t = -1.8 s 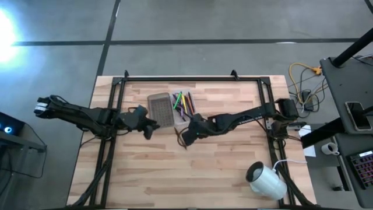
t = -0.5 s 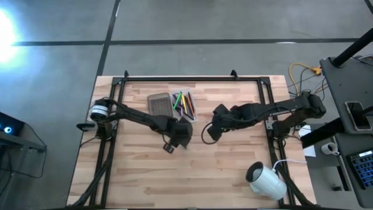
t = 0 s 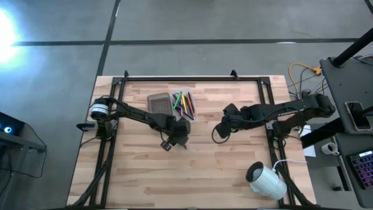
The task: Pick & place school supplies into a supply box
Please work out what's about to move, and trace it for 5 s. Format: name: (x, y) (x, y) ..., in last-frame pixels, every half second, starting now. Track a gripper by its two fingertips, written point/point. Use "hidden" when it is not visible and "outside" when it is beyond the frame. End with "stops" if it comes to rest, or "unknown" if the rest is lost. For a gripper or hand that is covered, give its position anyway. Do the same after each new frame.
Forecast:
black pen: (181, 138) (181, 138) (186, 111) stops
robot's left gripper: (184, 138)/(180, 142) (181, 140)/(181, 140) (192, 110)/(193, 110) (192, 104)/(192, 104) (184, 100)/(185, 99) (174, 97)/(176, 98) (173, 102)/(173, 102) (175, 97)/(175, 97) (176, 104)/(176, 104) (187, 103)/(187, 103) (181, 104)/(181, 104)
robot's right gripper: (223, 124)/(228, 120) (228, 122)/(233, 120) (228, 115)/(233, 113) (229, 112)/(233, 110) stops

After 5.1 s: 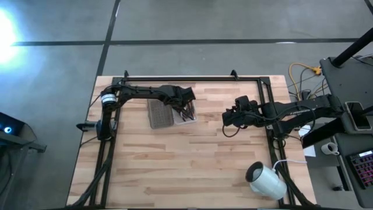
robot's left gripper: (181, 106)/(181, 106) (179, 107)/(179, 107) (195, 100)/(195, 100) (180, 97)/(180, 97) (161, 101)/(161, 101) (158, 103)/(158, 103) (133, 109)/(135, 109) (132, 113)/(133, 113) (139, 114)/(141, 114) (147, 114)/(148, 113) (152, 111)/(153, 110)
robot's right gripper: (227, 109)/(232, 107) (227, 109)/(232, 107) (222, 114)/(226, 111) (236, 94)/(239, 92) (235, 88)/(239, 87) (217, 102)/(220, 100) (214, 106)/(218, 104) (212, 113)/(212, 113) (206, 115)/(206, 115) (207, 115)/(207, 115) (201, 116)/(201, 116)

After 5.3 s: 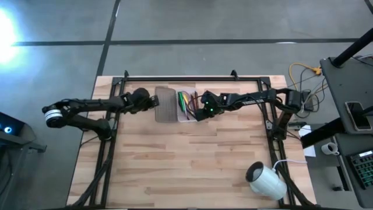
translucent gray supply box: (177, 105) (180, 103) (183, 104) (185, 105) (185, 107) (185, 109) stops
robot's left gripper: (155, 105)/(156, 105) (162, 98)/(164, 98) (177, 101)/(178, 101) (188, 101)/(189, 101) (186, 108)/(188, 108) (186, 112)/(188, 112) (186, 113)/(187, 113) (184, 114)/(186, 114) (184, 114)/(185, 115) (186, 111)/(188, 111) (184, 98)/(185, 99)
robot's right gripper: (201, 116)/(201, 116) (200, 115)/(200, 115) (198, 119)/(198, 119) (208, 123)/(208, 123) (207, 110)/(207, 110) (198, 111)/(198, 111) (196, 109)/(196, 109) (194, 114)/(194, 114) (200, 107)/(200, 107) (198, 107)/(198, 107) (202, 103)/(202, 103)

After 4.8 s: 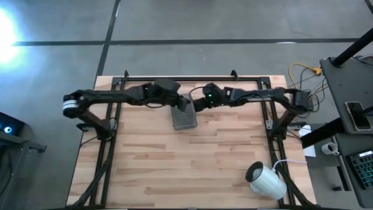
robot's left gripper: (189, 101)/(190, 102) (173, 103)/(174, 104) (161, 116)/(161, 117) (157, 121)/(156, 122) (154, 120)/(153, 121) (156, 124)/(156, 126) (147, 114)/(147, 115) (142, 111)/(141, 112) (148, 119)/(147, 120) (150, 121)/(150, 123) (152, 124)/(152, 126)
robot's right gripper: (198, 104)/(198, 104) (218, 110)/(218, 110) (230, 116)/(230, 116) (237, 124)/(237, 124) (239, 125)/(239, 125) (238, 125)/(238, 125) (239, 121)/(239, 121) (239, 121)/(239, 121) (236, 124)/(236, 124) stops

